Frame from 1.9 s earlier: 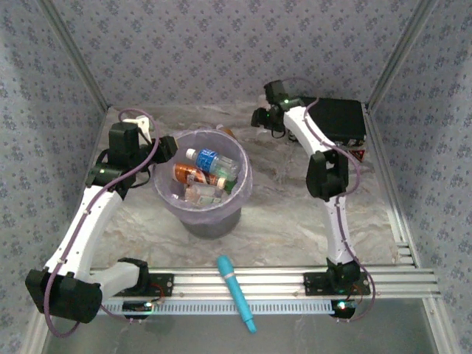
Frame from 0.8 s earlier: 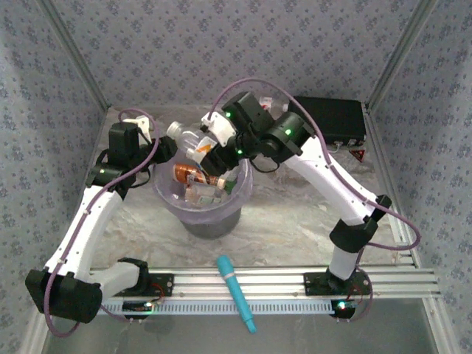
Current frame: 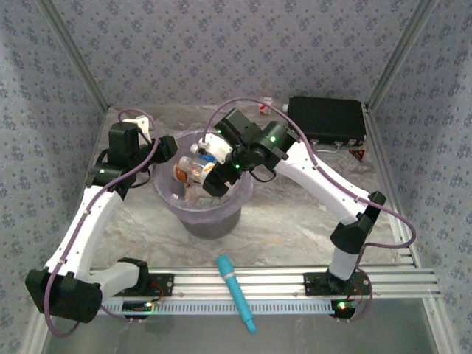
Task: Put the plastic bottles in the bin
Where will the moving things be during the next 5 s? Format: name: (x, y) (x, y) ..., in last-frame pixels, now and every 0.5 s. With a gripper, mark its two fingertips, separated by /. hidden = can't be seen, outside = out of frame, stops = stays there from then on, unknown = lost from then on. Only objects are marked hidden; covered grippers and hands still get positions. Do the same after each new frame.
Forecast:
bottle with gold and red label: hidden hidden hidden (232, 138) (232, 138) (232, 138) (233, 138) (242, 132) (254, 114) (238, 121) (206, 162)
left gripper: (174, 138)/(177, 148) (174, 137)/(178, 148) (171, 138)/(175, 149) (165, 140)/(169, 150) (164, 139)/(169, 150) (163, 139)/(168, 149) (163, 138)/(167, 149) (164, 137)/(168, 148) (166, 135)/(171, 146) (169, 133)/(174, 145) (170, 133)/(174, 144)
right gripper: (204, 187)/(215, 180) (198, 181)/(209, 184) (210, 151)/(219, 159) (233, 115)/(239, 127) (231, 124)/(238, 130) (228, 132)/(238, 133) (228, 137)/(239, 135) (236, 133)/(247, 131) (246, 121)/(258, 118) (233, 132)/(243, 127) (204, 174)/(213, 165)

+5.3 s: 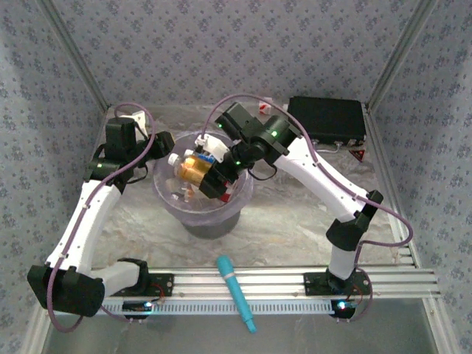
bottle with gold and red label: (201, 176) (195, 185) (189, 188) (189, 178) (191, 183) stops
right gripper: (201, 190)/(210, 180) (202, 184)/(213, 187) (196, 192)/(207, 197) (192, 180)/(205, 187) (216, 126)/(222, 141) (254, 112)/(262, 100) (255, 108)/(264, 100) (259, 108)/(262, 96) (262, 109)/(263, 95) (264, 110)/(271, 98) (267, 107)/(268, 95)

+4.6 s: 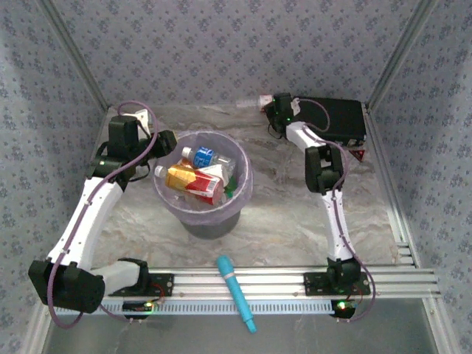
clear bottle with red and white label: (262, 103) (261, 102) (260, 102) (260, 102) (260, 101) (259, 101) (258, 101) (258, 101) (255, 101) (251, 103) (251, 101)
right gripper: (265, 110)/(272, 98) (267, 107)/(267, 94) (264, 107)/(262, 94) (266, 106)/(264, 93) (269, 106)/(268, 95) (269, 110)/(273, 101) (268, 104)/(272, 94) (268, 103)/(266, 90) (269, 105)/(269, 95) (262, 108)/(268, 100) (253, 110)/(259, 102)

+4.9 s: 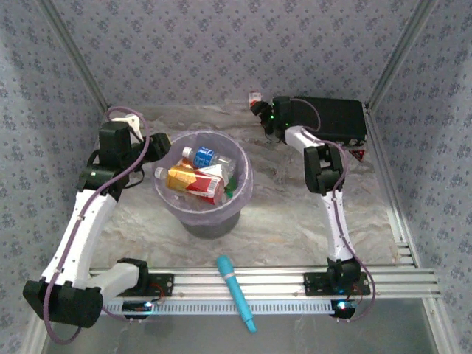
right gripper: (252, 111)/(260, 103) (256, 109)/(259, 98) (260, 109)/(262, 99) (263, 118)/(269, 110) (263, 126)/(271, 117) (259, 121)/(267, 112) (256, 116)/(263, 106) (257, 106)/(262, 95) stops

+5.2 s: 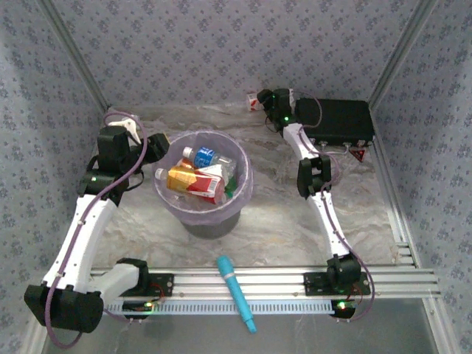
clear bottle with red and white label: (249, 103) (249, 103) (249, 105) (248, 107) (248, 107) (249, 108) (265, 116) (273, 119) (275, 118) (277, 102) (230, 105)
left gripper: (164, 134)/(169, 145) (164, 134)/(169, 145) (162, 134)/(168, 145) (160, 134)/(166, 145) (159, 133)/(166, 145) (159, 133)/(164, 145) (159, 133)/(164, 145) (162, 136)/(168, 147) (169, 139)/(173, 150) (172, 142)/(176, 153) (173, 142)/(176, 153)
right gripper: (260, 102)/(263, 91) (262, 104)/(265, 94) (259, 111)/(265, 101) (254, 120)/(262, 110) (227, 114)/(235, 103) (230, 112)/(237, 102) (251, 123)/(259, 115) (260, 129)/(270, 124) (262, 132)/(273, 130) (271, 125)/(282, 124) (246, 136)/(255, 129)

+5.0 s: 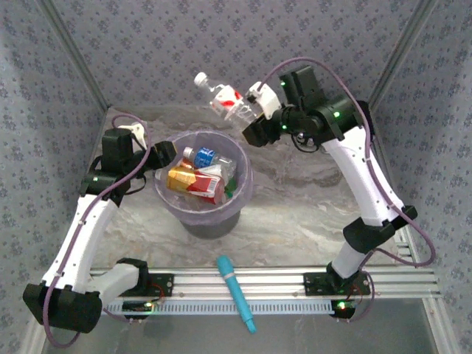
clear bottle with white and orange label: (202, 179) (202, 179) (201, 181) (200, 183) (200, 184) (200, 185) (200, 185) (199, 179) (185, 164) (151, 149) (168, 140)
bottle with gold and red label: (191, 183) (191, 183) (190, 184) (189, 185) (188, 186) (188, 188) (188, 188) (188, 183) (177, 169) (147, 155) (167, 144)
clear bottle with red and white label: (230, 105) (215, 142) (209, 145) (204, 148) (199, 150) (200, 154) (201, 155) (198, 150) (178, 138) (138, 128) (158, 118)
bin with purple liner: (204, 184) (204, 184) (203, 185) (202, 186) (201, 187) (201, 188) (201, 188) (201, 183) (187, 172) (155, 161) (172, 152)
clear bottle with blue label: (209, 159) (209, 161) (209, 163) (209, 165) (209, 167) (209, 167) (209, 167) (208, 161) (191, 148) (153, 135) (170, 126)
bottle with orange-brown label: (198, 176) (198, 176) (197, 176) (197, 177) (197, 178) (197, 178) (197, 178) (196, 174) (180, 162) (146, 149) (164, 140)
left gripper: (173, 142)/(176, 153) (171, 142)/(176, 153) (170, 141)/(175, 152) (170, 141)/(174, 152) (168, 141)/(173, 152) (166, 141)/(170, 153) (164, 154)/(168, 166) (158, 155)/(163, 168) (143, 151)/(148, 165) (112, 150)/(119, 161) (134, 136)/(140, 148)
right gripper: (246, 136)/(255, 129) (231, 164)/(240, 156) (221, 157)/(230, 156) (212, 150)/(219, 156) (207, 141)/(213, 154) (222, 130)/(227, 144) (242, 137)/(246, 151) (259, 135)/(261, 149) (260, 134)/(262, 147) (255, 130)/(256, 143) (263, 127)/(264, 140)

